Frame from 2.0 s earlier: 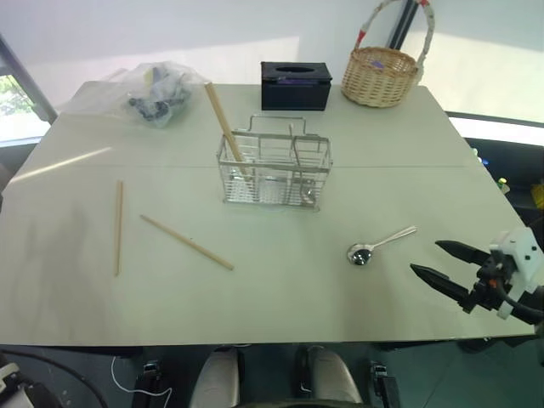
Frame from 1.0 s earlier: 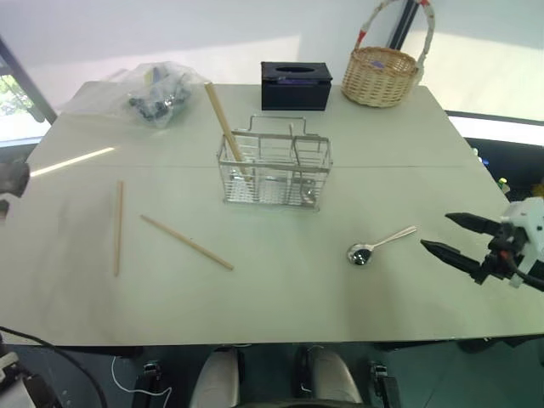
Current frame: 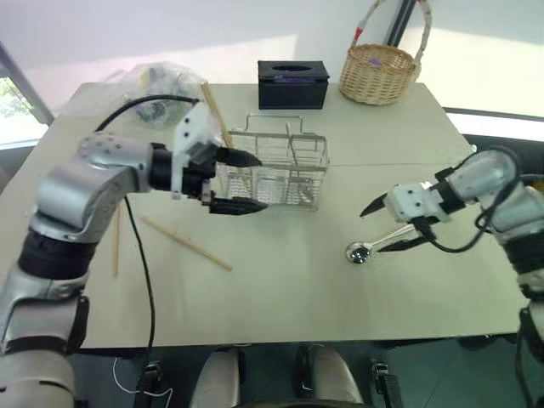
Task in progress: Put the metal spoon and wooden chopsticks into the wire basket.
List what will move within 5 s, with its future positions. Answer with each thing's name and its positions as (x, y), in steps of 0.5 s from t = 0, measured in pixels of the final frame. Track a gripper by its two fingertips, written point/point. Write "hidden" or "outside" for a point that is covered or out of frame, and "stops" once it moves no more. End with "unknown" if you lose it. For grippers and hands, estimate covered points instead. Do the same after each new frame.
metal spoon: (378, 245) (378, 245) (378, 242) (375, 230) (379, 197) (360, 156) (320, 158) (296, 160) (294, 161) (301, 160) (301, 160)
left gripper: (263, 164)/(269, 206) (268, 193)/(272, 231) (272, 210)/(274, 246) (269, 204)/(272, 239) (258, 182)/(265, 215) (250, 164)/(259, 198) (243, 152)/(254, 186) (228, 131)/(244, 165) (128, 138)/(146, 134) (104, 189)/(122, 192) (108, 194)/(124, 194)
right gripper: (360, 216)/(377, 251) (360, 220)/(376, 252) (356, 224)/(369, 250) (357, 224)/(362, 235) (363, 193)/(364, 197) (353, 132)/(344, 138) (333, 114)/(311, 124) (337, 73)/(306, 92) (321, 146)/(311, 195) (315, 183)/(308, 229) (318, 183)/(309, 229)

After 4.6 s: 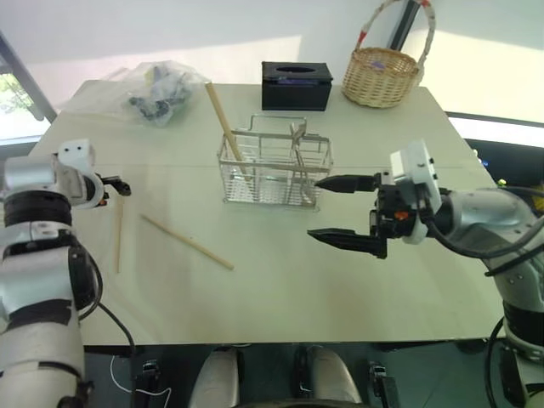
wooden chopstick: (118, 227) (115, 224) (108, 190) (183, 123) (242, 77) (239, 115) (240, 130) (245, 128) stops
left gripper: (108, 192)/(130, 193) (108, 194)/(122, 194) (97, 162)/(105, 163) (178, 83)/(185, 84) (241, 23)/(253, 25) (237, 45)/(266, 50) (200, 68)/(237, 69) (160, 158)/(186, 151) (145, 218)/(160, 208) (155, 220)/(162, 216) (151, 209)/(157, 206)
right gripper: (314, 184)/(307, 232) (319, 182)/(310, 228) (324, 180)/(313, 224) (328, 177)/(314, 220) (333, 173)/(316, 214) (340, 162)/(321, 202) (339, 157)/(319, 197) (327, 164)/(309, 203) (319, 171)/(302, 210) (321, 171)/(302, 209) (323, 167)/(304, 205)

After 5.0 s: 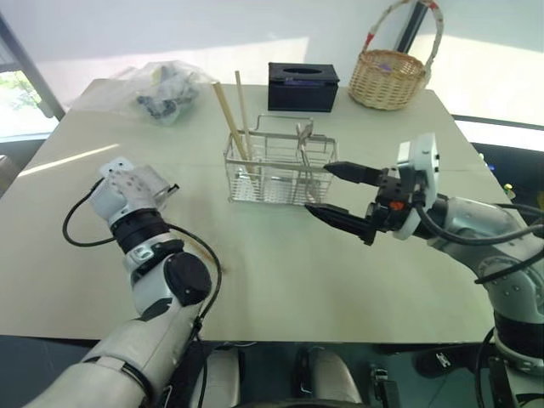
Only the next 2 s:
wooden chopstick: (182, 234) (185, 111) (199, 25) (247, 80) (252, 125)
left gripper: (151, 209)/(157, 206) outside outside (245, 5)/(259, 7) (241, 24)/(281, 35)
right gripper: (323, 167)/(304, 205) (323, 167)/(304, 205) (324, 167)/(305, 204) (333, 163)/(312, 200) (341, 157)/(318, 193)

